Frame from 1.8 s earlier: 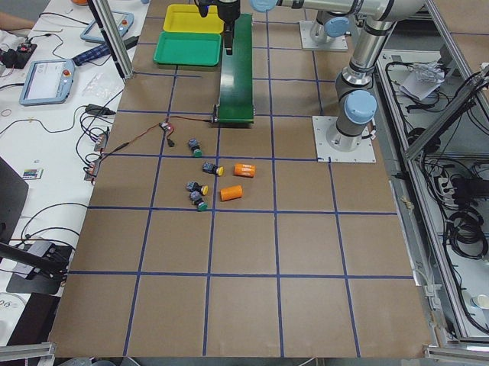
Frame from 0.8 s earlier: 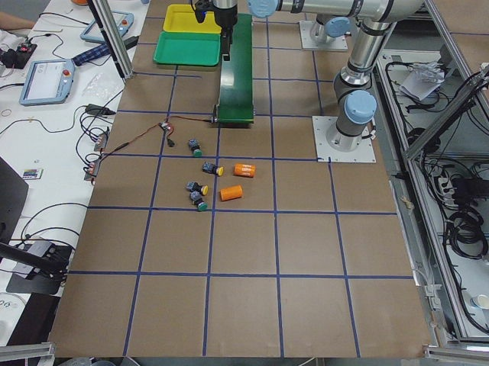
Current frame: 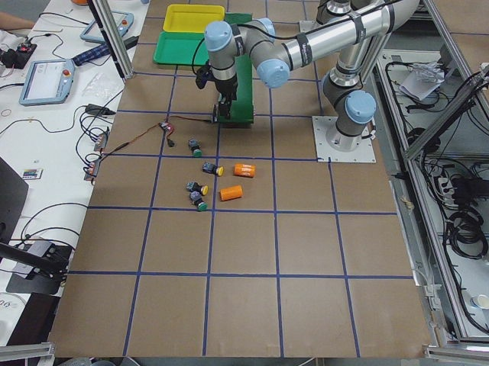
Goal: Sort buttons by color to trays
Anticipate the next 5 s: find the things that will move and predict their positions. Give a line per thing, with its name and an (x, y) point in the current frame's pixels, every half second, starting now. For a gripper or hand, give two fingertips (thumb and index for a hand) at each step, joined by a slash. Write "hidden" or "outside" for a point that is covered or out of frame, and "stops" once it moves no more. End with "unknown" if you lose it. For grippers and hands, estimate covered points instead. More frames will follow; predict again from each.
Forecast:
orange cylinder with white print: (244, 170) (244, 170) (244, 170) (244, 170) (244, 170) (243, 167) (235, 111) (239, 89) (237, 95) stops
robot's left gripper: (229, 119)/(234, 101) (236, 155)/(243, 138) (235, 169)/(243, 152) (241, 174)/(248, 157) (245, 177)/(250, 164) (240, 169)/(244, 160) (229, 115)/(237, 108) (234, 92)/(245, 90) (231, 99)/(242, 99) (230, 103)/(241, 103) (227, 96)/(246, 93)

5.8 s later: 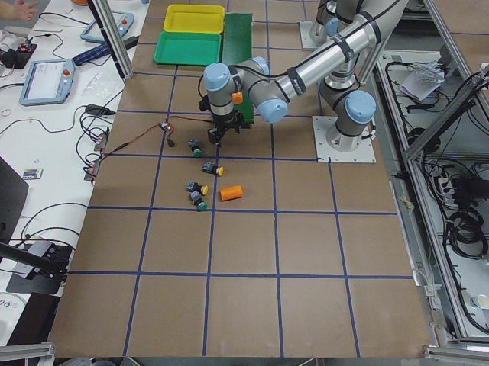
orange cylinder with white print: (237, 95) (237, 92) (237, 88) (237, 85) (237, 82) (237, 79) (237, 76) hidden hidden hidden hidden
yellow push button: (213, 169) (213, 169) (213, 169) (212, 168) (210, 166) (209, 163) (222, 124) (229, 107) (233, 103) (236, 100) hidden
human hand: (31, 9)/(38, 4) (37, 13)/(45, 12) (43, 16)/(51, 20) (45, 17)/(53, 22) (44, 15)/(51, 19) (42, 13)/(49, 15) (27, 9)/(31, 7) (25, 8)/(29, 7) (31, 10)/(36, 12) (35, 11)/(41, 15) outside
robot's left gripper: (220, 144)/(237, 131) (222, 170)/(230, 152) (221, 180)/(226, 161) (208, 173)/(215, 155) (209, 176)/(215, 162) (206, 165)/(210, 158) (216, 121)/(222, 115) (229, 101)/(238, 98) (231, 99)/(239, 98) (226, 98)/(243, 97) (201, 106)/(221, 103)

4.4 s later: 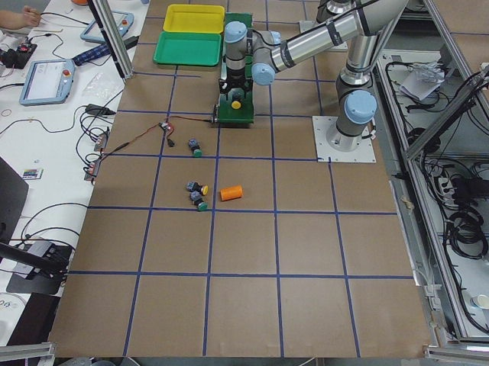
yellow push button: (236, 100) hidden hidden hidden hidden (237, 85) hidden hidden hidden hidden hidden
green push button: (195, 148) (195, 148) (195, 148) (195, 148) (196, 147) (199, 144) (209, 134) (221, 119) (233, 104) (239, 95) (239, 92)
robot's left gripper: (229, 100)/(244, 99) (206, 102)/(226, 100) (179, 125)/(199, 120) (183, 146)/(202, 138) (190, 151)/(205, 143) (196, 145)/(204, 141) (204, 136)/(213, 133) (221, 107)/(230, 106) (236, 94)/(244, 94) (229, 94)/(247, 93) (211, 110)/(232, 105)
robot's right gripper: outside outside outside outside outside outside (236, 2)/outside (241, 11)/(228, 5) (246, 13)/(230, 10) (246, 17)/(230, 15) (247, 20)/(231, 19)

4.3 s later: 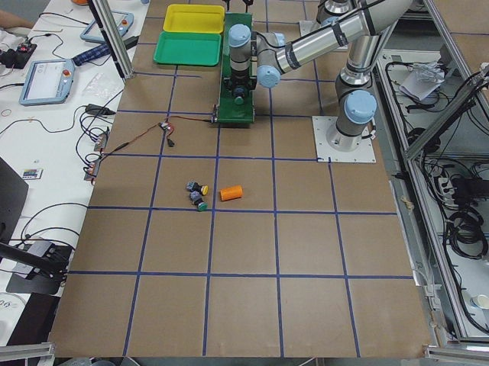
orange cylinder with white print: hidden hidden hidden (238, 41) (238, 39) (238, 36) (238, 34) (238, 31) (238, 29) stops
yellow push button: hidden hidden hidden (237, 69) (237, 65) (237, 62) (237, 60) (237, 57) (237, 54) (237, 52) (237, 50)
green push button: (239, 96) (239, 93) (239, 91) (239, 88) (239, 84) (239, 82) (239, 79) (239, 76) (239, 72) (239, 70) (240, 67)
robot's left gripper: (235, 96)/(247, 95) (220, 98)/(240, 95) (204, 129)/(224, 120) (194, 163)/(212, 150) (189, 196)/(209, 184) (182, 205)/(203, 194) (185, 202)/(205, 191) (187, 203)/(206, 193) (190, 205)/(209, 194) (190, 206)/(210, 195) (191, 207)/(208, 199)
robot's right gripper: (246, 14)/(230, 12) (247, 19)/(231, 17) (246, 23)/(230, 21) (247, 25)/(231, 25) stops

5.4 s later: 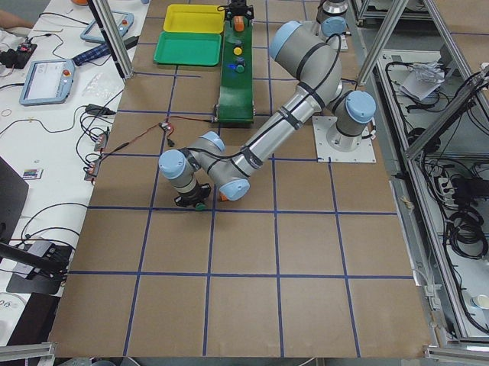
orange cylinder with white print: (238, 24) (238, 22) (238, 20) (238, 18) (238, 16) hidden hidden hidden hidden (239, 8) (240, 7)
yellow push button: (238, 48) (238, 46) (238, 44) (238, 42) hidden hidden hidden hidden hidden (205, 18) (206, 23)
green push button: (240, 65) hidden hidden hidden hidden hidden hidden hidden hidden (241, 42) (241, 40)
green push button: (197, 201) (200, 169) (203, 137) (210, 110) (229, 96) (235, 95) (239, 95) (241, 95) hidden (242, 87) (242, 85)
robot's left gripper: (196, 205)/(204, 202) (193, 195)/(200, 192) (195, 142)/(202, 140) (215, 110)/(222, 108) (231, 99)/(238, 97) (238, 96)/(245, 94) (240, 99)/(247, 97) (224, 96)/(241, 93) (204, 122)/(223, 113) (193, 158)/(209, 145) (189, 180)/(202, 164)
robot's right gripper: (248, 28)/(232, 28) (248, 29)/(232, 30) (248, 30)/(232, 31) (248, 30)/(232, 31) (247, 31)/(232, 31) (247, 32)/(233, 32) (246, 32)/(234, 33) (242, 32)/(235, 32) (223, 23)/(216, 22) (210, 21)/(203, 20) (218, 19)/(204, 17)

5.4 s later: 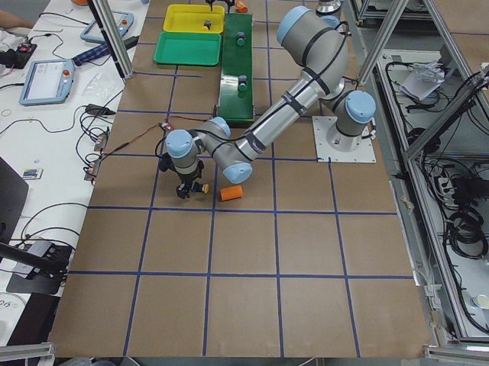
green push button: (241, 38) (241, 36) (241, 33) (240, 31) (238, 30) (221, 37) (204, 44) (201, 45) stops
green push button: (242, 83) (242, 80) (242, 77) (242, 74) (242, 72) hidden hidden hidden hidden hidden (243, 56)
yellow push button: (197, 188) (197, 189) (197, 190) (200, 168) (206, 139) (219, 111) (231, 84) (234, 83) (236, 85) (236, 85) hidden
robot's left gripper: (188, 198)/(199, 180) (192, 198)/(199, 182) (194, 195)/(198, 184) (194, 186)/(198, 177) (202, 143)/(207, 135) (212, 103)/(219, 98) (228, 86)/(236, 82) (233, 88)/(242, 87) (228, 82)/(246, 80) (210, 102)/(230, 99) (207, 144)/(225, 134)
robot's right gripper: (233, 15)/(217, 14) (245, 23)/(229, 23) (247, 27)/(231, 28) (247, 29)/(232, 30) (244, 33)/(237, 33) (228, 27)/(221, 26) (208, 37)/(201, 37) (212, 34)/(198, 34) (233, 21)/(217, 20) (248, 25)/(233, 24) (250, 27)/(235, 27)

